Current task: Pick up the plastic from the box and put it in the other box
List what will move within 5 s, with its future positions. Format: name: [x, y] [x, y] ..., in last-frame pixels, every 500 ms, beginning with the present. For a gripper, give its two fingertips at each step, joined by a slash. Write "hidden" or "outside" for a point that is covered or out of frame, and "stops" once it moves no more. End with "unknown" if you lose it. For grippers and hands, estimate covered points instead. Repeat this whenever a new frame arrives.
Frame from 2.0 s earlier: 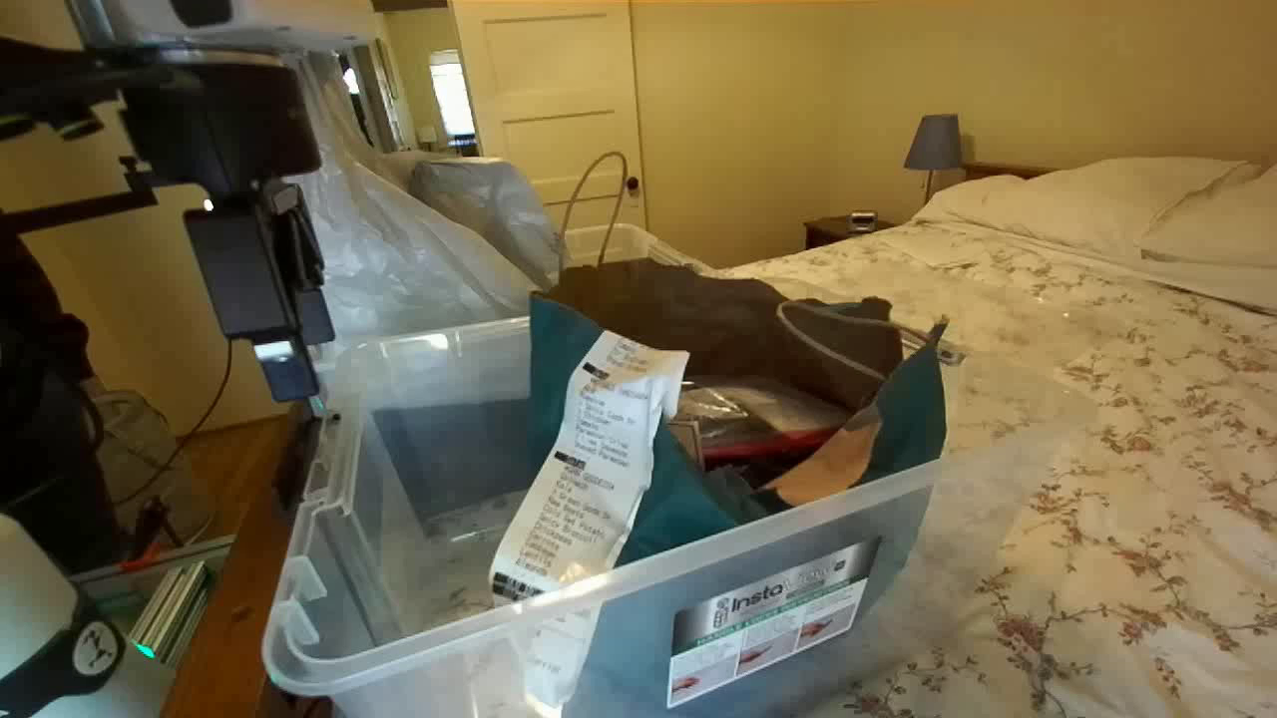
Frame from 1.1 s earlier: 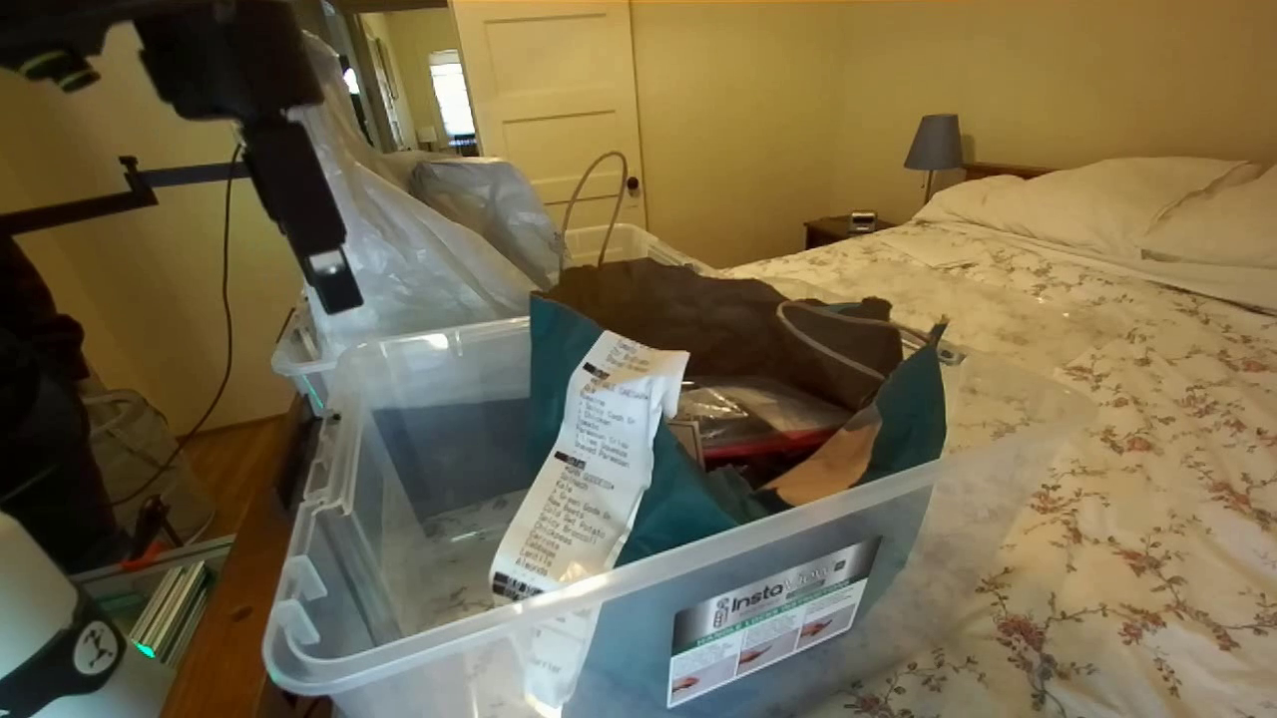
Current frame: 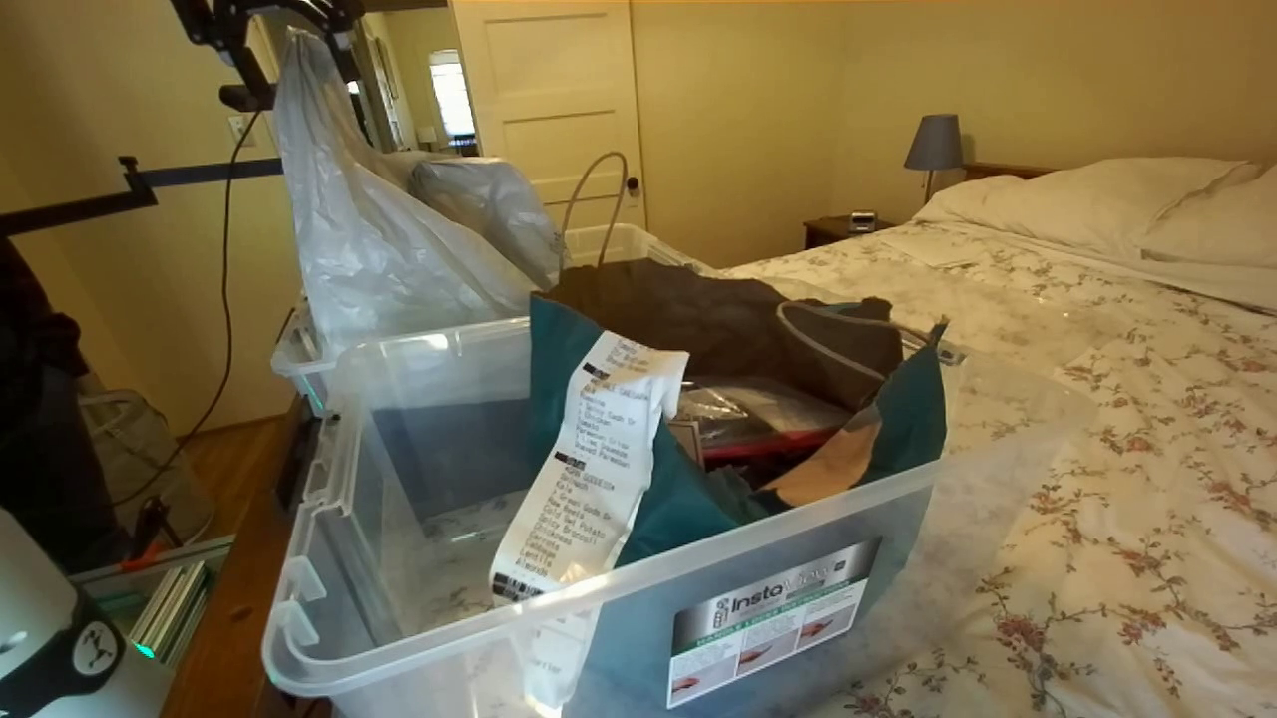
gray plastic bag: [413, 249] [413, 249] [413, 249] [415, 252] [418, 266] [419, 272] [415, 259] [415, 254] [419, 264] [425, 273] [431, 273]
gripper: [353, 80]/[270, 93] [300, 53]/[192, 53] [319, 43]/[226, 51] [380, 79]/[303, 99] [467, 233]/[397, 253] [488, 293]/[423, 308] [434, 167]/[370, 188] [380, 123]/[309, 140] [422, 177]/[362, 194] [460, 208]/[412, 224] [495, 224]/[475, 232]

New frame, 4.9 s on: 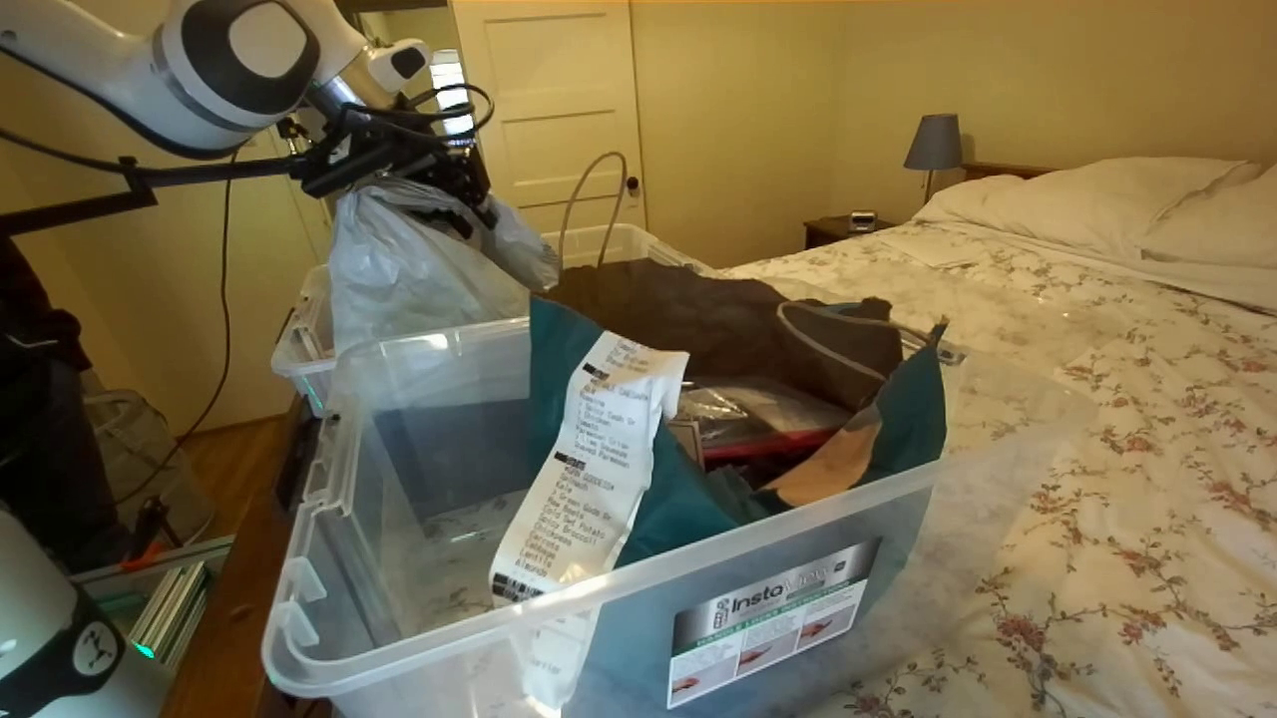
gray plastic bag: [431, 275] [433, 262] [439, 237] [446, 211] [458, 181] [484, 118] [513, 40] [530, 44] [599, 0] [651, 0] [682, 56]
gripper: [493, 224]/[470, 233] [484, 177]/[483, 178] outside outside outside outside outside outside outside outside outside

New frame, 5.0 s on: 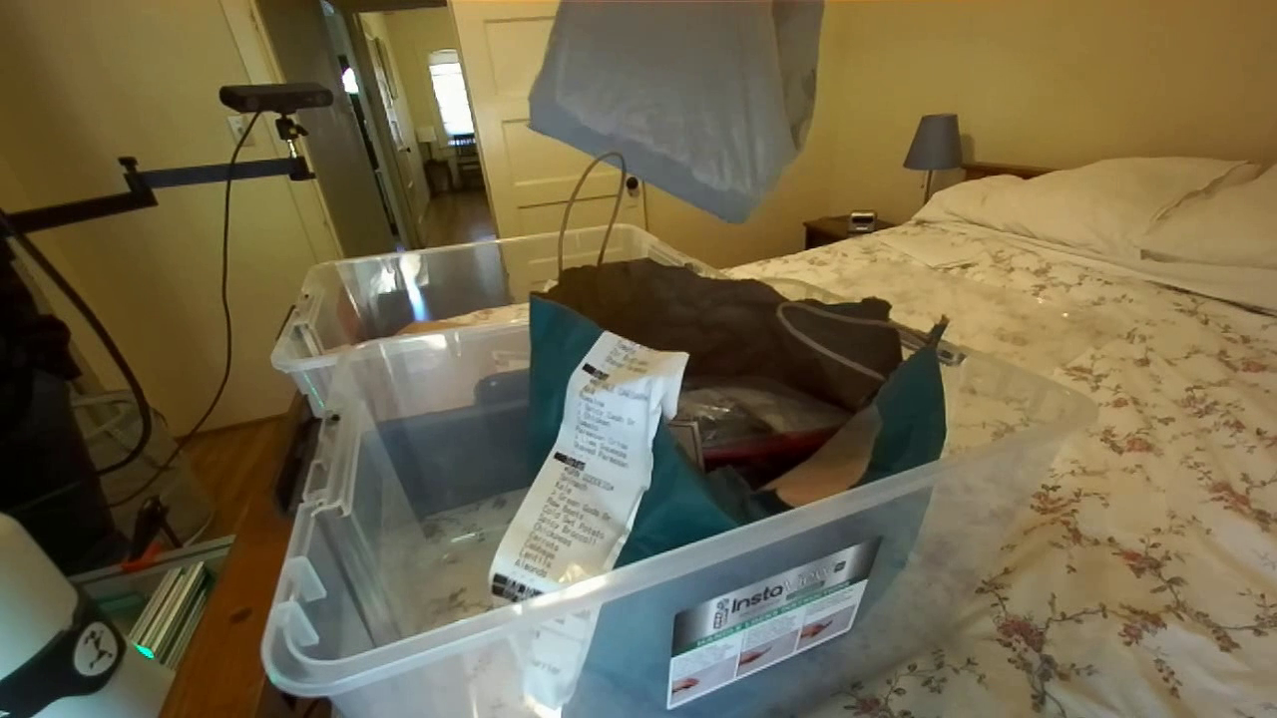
gray plastic bag: [682, 56] [847, 11] [770, 30] [946, 77] [972, 96] [943, 109] [886, 119] [829, 128] [763, 160] [722, 200] [717, 216]

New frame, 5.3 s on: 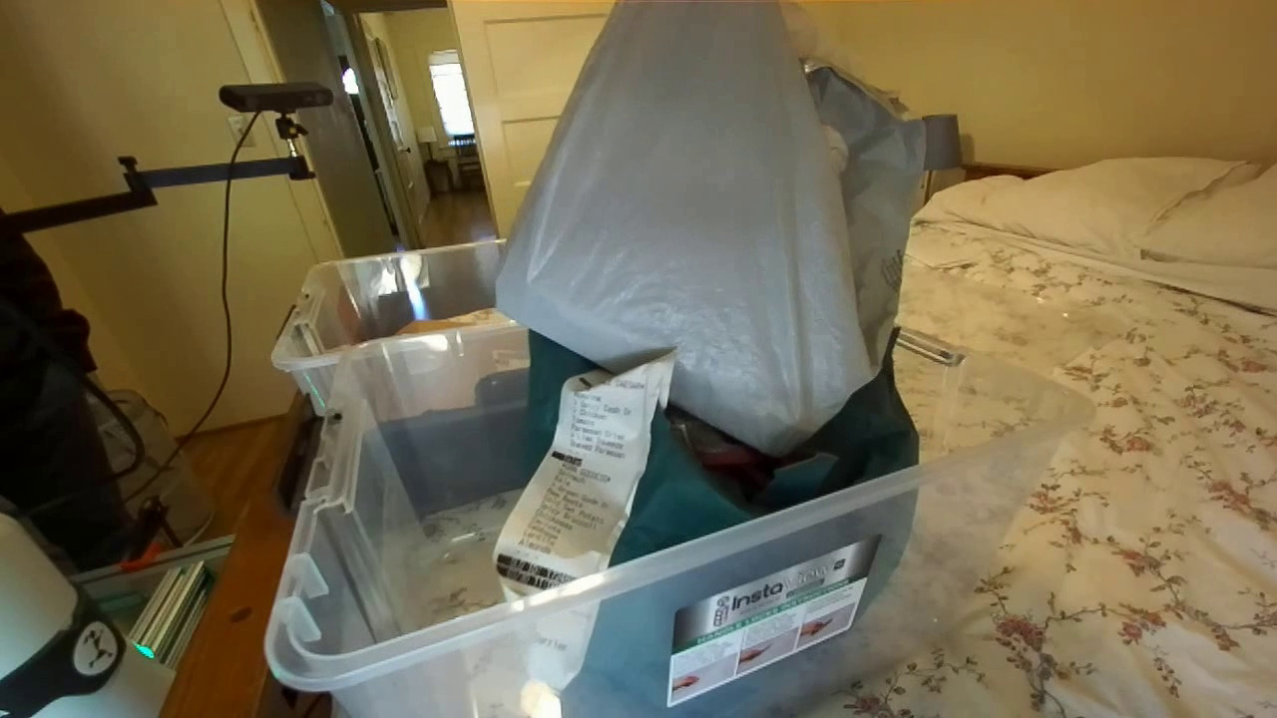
gray plastic bag: [718, 221] [753, 224] [733, 238] stops
gripper: outside outside outside [921, 38]/[912, 38] outside outside outside [623, 86]/[516, 39] [603, 118]/[495, 72] [646, 209]/[558, 169] [641, 198]/[555, 162]

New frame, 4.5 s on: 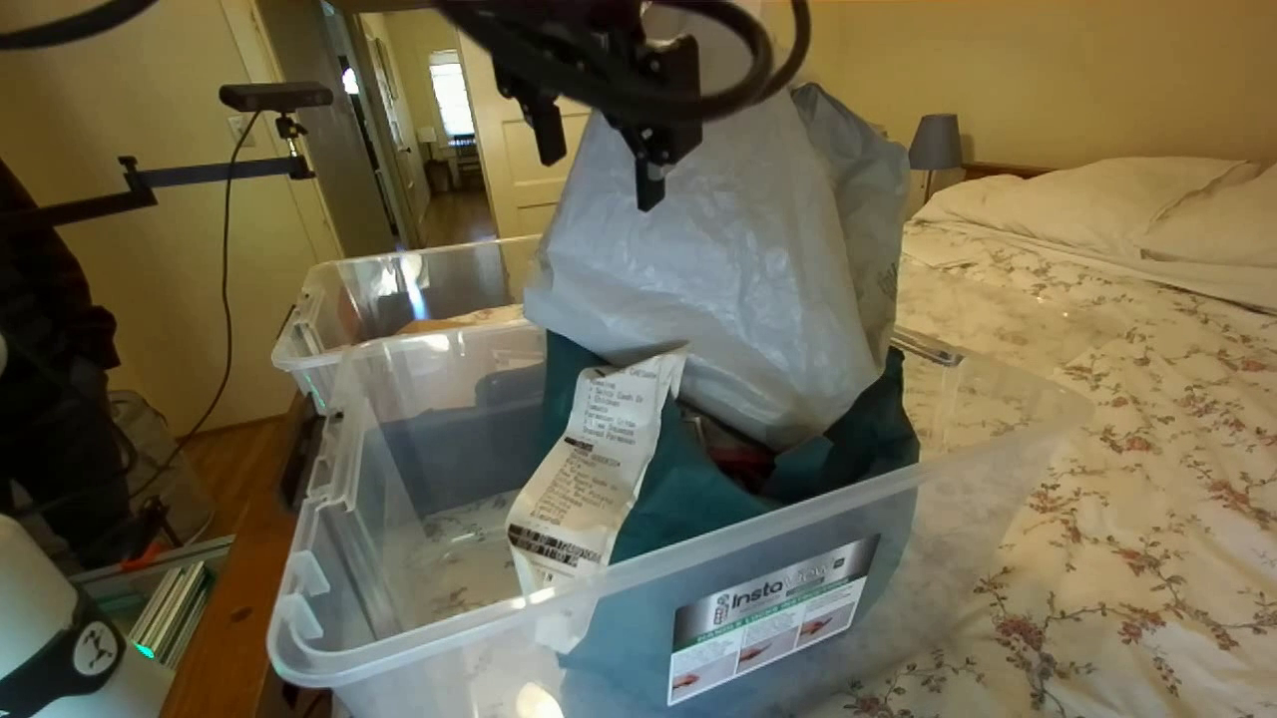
gray plastic bag: [722, 237] [729, 243] [737, 249] [761, 261] [862, 314] [944, 386] [877, 368] [810, 351] [774, 344] [761, 343] [744, 335]
green paper bag with receipt: [722, 497] [724, 497] [725, 497] [732, 500] [761, 523] [777, 558] [750, 548] [723, 537] [709, 534] stops
clear plastic box with label: [648, 519] [650, 518] [651, 517] [657, 516] [680, 523] [695, 552] [680, 539] [664, 526] stops
gripper: [648, 208]/[559, 167] [638, 199]/[552, 162] [626, 244]/[560, 209] [681, 291]/[649, 278] [798, 329]/[797, 329] [839, 444]/[838, 443] [703, 376]/[688, 370] [702, 434]/[662, 409] [695, 430]/[691, 427] [618, 405]/[597, 383] [538, 221]/[484, 168]

